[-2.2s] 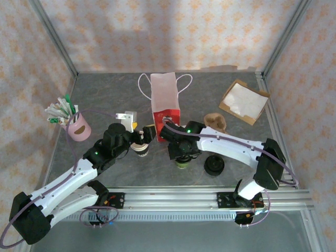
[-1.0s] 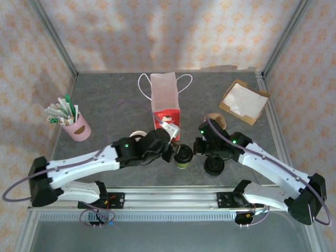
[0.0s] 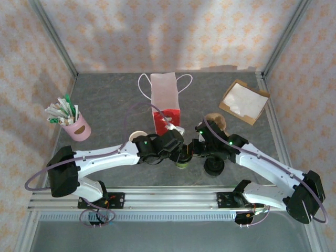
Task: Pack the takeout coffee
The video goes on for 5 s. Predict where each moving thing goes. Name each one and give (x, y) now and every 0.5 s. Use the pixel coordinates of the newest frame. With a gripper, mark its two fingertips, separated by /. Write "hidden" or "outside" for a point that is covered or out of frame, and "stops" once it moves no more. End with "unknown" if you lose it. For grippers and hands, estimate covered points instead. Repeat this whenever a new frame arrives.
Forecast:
robot's left gripper: (178, 148)/(179, 149) (178, 148)/(180, 149) (176, 147)/(181, 149) (175, 149)/(184, 152) (173, 147)/(184, 152) (168, 149)/(180, 153) (169, 151)/(182, 155) (177, 154)/(190, 158) (175, 151)/(187, 155) (175, 149)/(182, 152) (175, 150)/(182, 152)
robot's right gripper: (189, 151)/(189, 151) (189, 151)/(190, 151) (193, 153)/(197, 153) (192, 158)/(195, 159) (192, 158)/(195, 158) (189, 151)/(193, 152) (190, 146)/(194, 147) (196, 151)/(196, 151) (193, 155)/(193, 155) stops

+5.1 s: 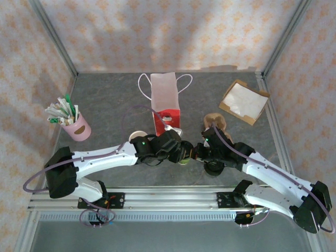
robot's left gripper: (175, 150)/(182, 152) (175, 149)/(182, 152) (175, 149)/(182, 151) (175, 149)/(182, 151) (176, 148)/(186, 151) (166, 132)/(185, 139) (127, 122)/(147, 124) (121, 122)/(139, 118) (127, 119)/(143, 112) (130, 118)/(145, 111) (130, 117)/(145, 110)
robot's right gripper: (191, 155)/(191, 155) (191, 154)/(191, 154) (191, 154)/(191, 154) (191, 153)/(191, 153) (193, 146)/(196, 147) (194, 144)/(210, 147) (201, 134)/(221, 138) (194, 135)/(214, 134) (179, 145)/(195, 139) (176, 149)/(191, 143) (176, 149)/(191, 143)

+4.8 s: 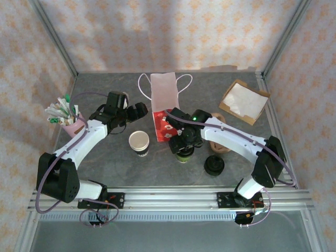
red paper bag: (165, 107) (165, 107) (165, 107) (165, 107) (172, 106) (174, 106) (174, 106) stops
robot's left gripper: (130, 117)/(145, 110) (130, 119)/(145, 112) (131, 120)/(143, 114) (141, 122)/(150, 119) (155, 124)/(163, 122) (148, 118)/(156, 115) (148, 110)/(155, 108) (155, 112)/(162, 109) (148, 110)/(160, 107) (141, 116)/(154, 112) (141, 119)/(155, 116)
robot's right gripper: (176, 149)/(191, 143) (177, 147)/(193, 141) (190, 137)/(206, 135) (206, 131)/(219, 132) (214, 132)/(226, 133) (215, 130)/(228, 132) (214, 128)/(225, 130) (214, 129)/(224, 130) (214, 131)/(223, 131) (214, 131)/(221, 131) (215, 129)/(221, 129)

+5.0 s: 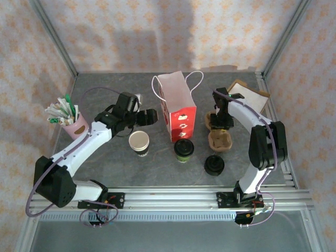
brown pulp cup carrier: (218, 131) (223, 129) (221, 129) (223, 131) (223, 132) (222, 132) (222, 132) (222, 132) (222, 132) (224, 133) (225, 135)
robot's left gripper: (141, 119)/(155, 116) (156, 123)/(167, 124) (162, 124)/(173, 126) (183, 130)/(192, 134) (207, 138)/(216, 142) (200, 134)/(210, 139) (189, 131)/(199, 135) stops
robot's right gripper: (215, 129)/(221, 129) (220, 127)/(225, 128) (218, 127)/(224, 128) (220, 128)/(226, 130) (220, 128)/(229, 131) (216, 129)/(224, 131) (211, 141)/(218, 142) (210, 144)/(216, 145) (211, 144)/(214, 144) (214, 142)/(215, 142) (212, 144)/(217, 144)

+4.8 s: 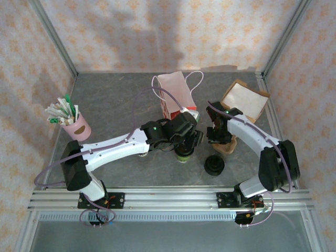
robot's left gripper: (190, 131)/(200, 135) (189, 131)/(199, 135) (189, 132)/(199, 136) (192, 135)/(201, 138) (198, 137)/(203, 139) (201, 139)/(206, 140) (205, 140)/(209, 141) (204, 140)/(209, 141) (206, 139)/(214, 140) (215, 144)/(223, 145) (210, 146)/(216, 146)
robot's right gripper: (212, 142)/(217, 142) (212, 144)/(216, 145) (214, 144)/(214, 144) (213, 140)/(213, 140) (214, 136)/(214, 136) (211, 135)/(211, 135) (215, 134)/(215, 134) (219, 133)/(219, 133) (218, 133)/(218, 133) stops

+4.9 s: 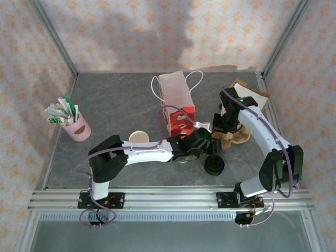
robot's left gripper: (214, 144)/(221, 144) (210, 144)/(217, 144) (215, 141)/(221, 140) (213, 145)/(221, 145) (216, 148)/(221, 148) (214, 146)/(221, 146) (216, 145)/(219, 145) (218, 144)/(218, 144) (219, 134)/(219, 134) (222, 133)/(222, 133) (221, 134)/(221, 134)
robot's right gripper: (217, 131)/(217, 131) (214, 131)/(214, 131) (216, 131)/(216, 131) (216, 130)/(216, 130) (215, 130)/(215, 130) (215, 130)/(215, 130) (215, 131)/(215, 131) (213, 130)/(217, 131) (223, 119)/(237, 126) (240, 126)/(248, 136) (239, 135)/(244, 143)

